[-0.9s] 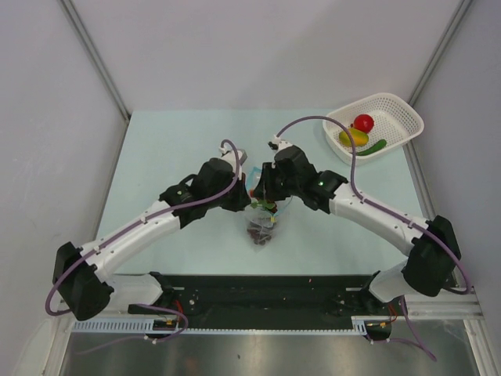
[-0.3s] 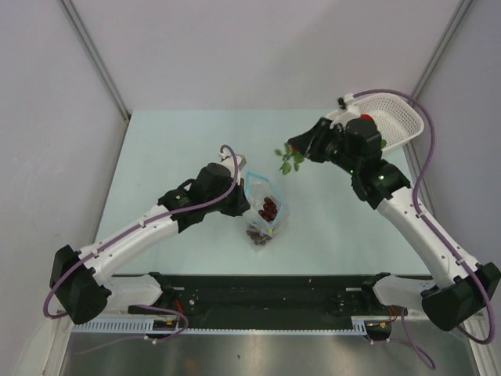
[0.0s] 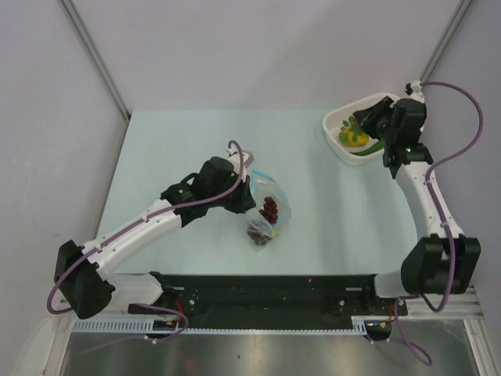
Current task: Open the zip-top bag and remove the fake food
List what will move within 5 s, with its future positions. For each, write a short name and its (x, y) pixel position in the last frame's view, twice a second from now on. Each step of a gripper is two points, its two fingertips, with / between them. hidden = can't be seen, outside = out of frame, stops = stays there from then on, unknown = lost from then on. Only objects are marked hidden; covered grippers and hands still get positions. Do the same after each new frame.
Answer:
clear zip-top bag with blue seal: (268, 210) (269, 210) (270, 210) (269, 210) (269, 212) (268, 216) (266, 220) (266, 220) (269, 210) (271, 210) (267, 210)
fake red berry sprig with green leaves: (352, 129) (370, 147) (360, 147) stops
fake dark red grape bunch: (264, 221) (264, 220) (264, 220) (264, 220) (264, 221) (262, 224) (261, 228) (262, 228) (262, 216) (267, 206) (267, 206)
robot's left gripper: (255, 204)/(255, 204) (259, 206)/(259, 206) (262, 203)/(262, 203) (264, 201)/(264, 201) (264, 199)/(264, 199) (261, 202)/(261, 202) (262, 204)/(262, 204) (261, 206)/(261, 206) (264, 206)/(264, 206) (262, 212)/(262, 212) (255, 201)/(255, 201)
robot's right gripper: (356, 115)/(359, 117) (373, 135)/(376, 139) (344, 137)/(359, 149) (277, 178)/(288, 177) (265, 201)/(267, 201) (261, 210)/(265, 210) (256, 226)/(272, 225) (260, 225)/(265, 225) (265, 206)/(266, 206) (260, 198)/(261, 198) (263, 198)/(264, 198)

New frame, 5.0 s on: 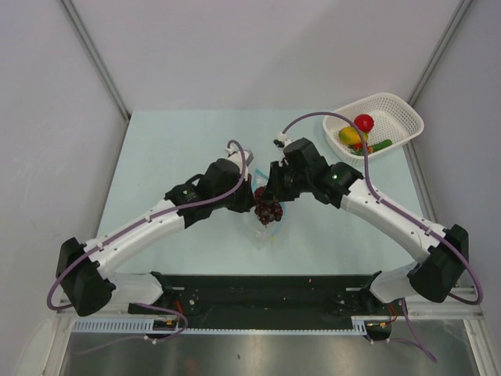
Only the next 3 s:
clear zip-top bag with blue seal: (267, 210) (262, 208) (266, 204) (261, 193) (243, 179) (237, 176) (250, 175)
fake dark red grape bunch: (268, 206) (258, 191) (284, 131) (350, 137) (368, 129) (363, 136) (366, 135)
round red fake fruit: (363, 123) (363, 123) hidden (363, 123) (362, 118) (370, 115) (374, 114)
yellow fake mango: (353, 137) (353, 137) hidden (352, 136) (347, 135) (342, 130) (340, 128)
robot's left gripper: (255, 201)/(255, 201) (243, 197)/(243, 197) (248, 195)/(248, 195) (244, 182)/(244, 182) (223, 167)/(223, 167) (200, 145)/(224, 143) (256, 158)/(281, 168)
robot's right gripper: (263, 198)/(264, 198) (262, 184)/(263, 183) (294, 118)/(294, 119) (367, 118)/(368, 118) (371, 112)/(375, 116) (355, 119)/(371, 132) (308, 174)/(334, 181)

